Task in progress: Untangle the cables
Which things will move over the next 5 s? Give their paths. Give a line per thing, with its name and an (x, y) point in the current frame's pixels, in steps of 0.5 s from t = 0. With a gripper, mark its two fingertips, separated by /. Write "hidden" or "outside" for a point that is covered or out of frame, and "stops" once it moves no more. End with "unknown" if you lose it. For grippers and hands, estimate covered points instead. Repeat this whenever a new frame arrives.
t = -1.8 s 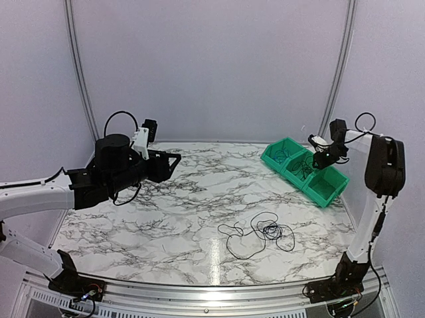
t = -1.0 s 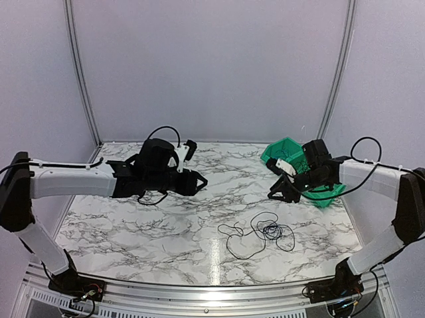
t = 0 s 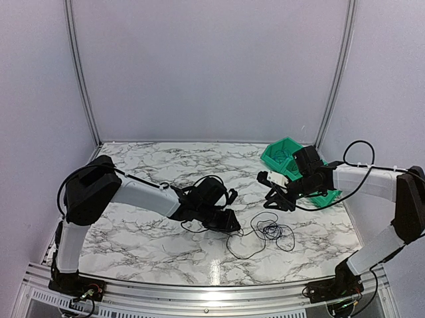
thin black cable: (242, 240) (240, 231) (212, 218) (185, 237) (183, 245) (183, 245) (183, 245) (183, 246) (183, 248) (183, 247) (187, 227)
robot's left gripper: (235, 228)/(239, 228) (235, 199)/(236, 199) (205, 190)/(205, 190) (175, 216)/(176, 216) (174, 216)/(175, 216) (175, 219)/(176, 219) (174, 216)/(174, 216) (174, 226)/(175, 226) (178, 229)/(178, 229) (178, 229)/(178, 229) (163, 214)/(163, 214)
robot's right gripper: (265, 206)/(266, 199) (262, 221)/(263, 214) (262, 221)/(263, 214) (245, 191)/(247, 184) (223, 203)/(223, 196) (205, 232)/(202, 223) (202, 270)/(195, 257) (197, 272)/(192, 256) (193, 275)/(189, 259) (188, 274)/(187, 268) (209, 230)/(209, 230)

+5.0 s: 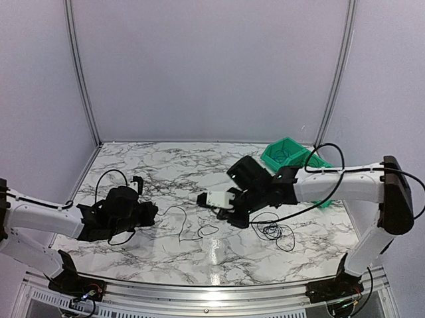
thin black cable: (187, 225) (154, 217) (157, 223) (157, 223) (171, 212) (196, 184) (278, 164) (292, 154) (311, 136) (314, 157) (308, 166)
robot's left gripper: (157, 210)/(157, 209) (130, 201)/(131, 201) (135, 223)/(136, 223) (136, 223)/(136, 222) (130, 213)/(130, 213) (124, 206)/(124, 206) (128, 213)/(141, 211) (129, 212)/(143, 211) (133, 212)/(146, 211) (134, 213)/(147, 211) (136, 215)/(149, 214)
robot's right gripper: (219, 218)/(219, 218) (251, 211)/(253, 204) (189, 213)/(191, 203) (167, 222)/(170, 212) (193, 208)/(193, 208) (253, 163)/(253, 163) (289, 138)/(289, 138) (315, 116)/(315, 116) (337, 103)/(337, 103) (326, 127)/(326, 127) (310, 157)/(310, 157)

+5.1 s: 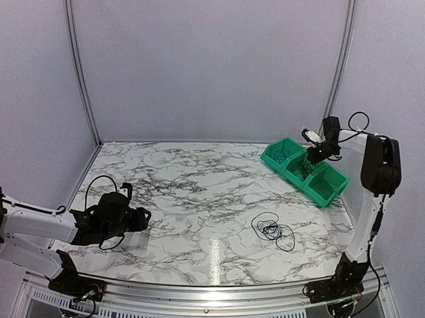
thin black cable: (269, 228) (269, 228) (269, 228) (269, 228) (269, 228) (268, 225) (251, 208) (234, 178) (235, 133) (257, 113) (253, 126)
thin black cable: (279, 235) (279, 235) (279, 235) (279, 235) (279, 235) (279, 235) (263, 221) (239, 208) (229, 203) (243, 213) (252, 207)
robot's left gripper: (137, 215)/(150, 214) (143, 214)/(156, 213) (170, 210)/(182, 211) (205, 220)/(217, 223) (209, 218)/(220, 220) (217, 213)/(228, 216) (229, 201)/(241, 203) (227, 201)/(232, 201) (221, 210)/(221, 210) (196, 220)/(200, 220) (215, 193)/(231, 200)
robot's right gripper: (309, 159)/(309, 159) (309, 159)/(313, 157) (311, 154)/(317, 151) (273, 209)/(276, 198) (269, 217)/(272, 207) (271, 217)/(271, 217) (250, 201)/(250, 201) (239, 170)/(239, 170) (262, 91)/(262, 91) (277, 72)/(277, 72) (262, 94)/(262, 94)

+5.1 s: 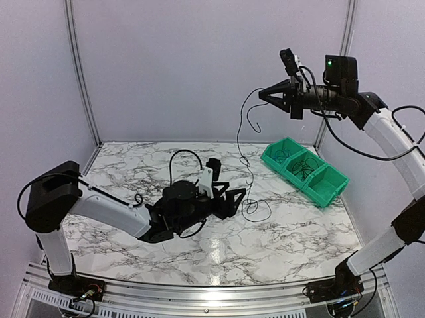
thin black cable: (249, 133) (263, 103) (278, 67) (321, 107) (347, 138) (344, 153) (336, 170) (330, 182) (328, 185) stops
thin black cable: (254, 207) (248, 212) (242, 216) (227, 221) (218, 224) (218, 224) (218, 224) (218, 224) (219, 224) (223, 222) (225, 219)
robot's left gripper: (228, 185)/(245, 192) (248, 193)/(255, 194) (244, 207)/(244, 207) (223, 216)/(223, 216) (219, 217)/(219, 217) (219, 217)/(219, 217) (219, 217)/(220, 217) (219, 217)/(220, 217) (220, 217)/(220, 217) (226, 215)/(226, 215) (228, 205)/(229, 205)
robot's right gripper: (259, 95)/(259, 95) (269, 62)/(269, 62) (305, 24)/(305, 24) (352, 80)/(352, 80) (362, 122)/(362, 122) (363, 117)/(363, 117) (354, 139)/(354, 139) (334, 173)/(334, 173) (331, 170)/(334, 169) (301, 162)/(306, 157) (248, 211)/(249, 200)

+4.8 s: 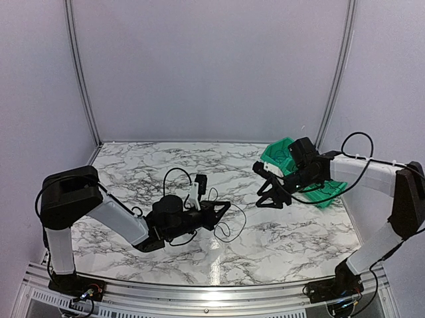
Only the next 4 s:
thin black cable: (226, 219) (224, 219) (218, 222) (221, 227) (237, 204) (283, 174) (322, 176) (327, 181) (328, 182)
robot's left gripper: (229, 205)/(229, 205) (229, 206)/(229, 206) (217, 206)/(218, 206) (182, 190)/(182, 190) (176, 196)/(182, 196) (176, 204)/(183, 204) (177, 206)/(184, 205) stops
robot's right gripper: (257, 205)/(259, 194) (236, 216)/(235, 207) (229, 215)/(229, 215) (236, 218)/(236, 218) (246, 197)/(246, 197) (299, 157)/(299, 157) (337, 166)/(337, 166) (343, 171)/(343, 171) (341, 176)/(344, 171)

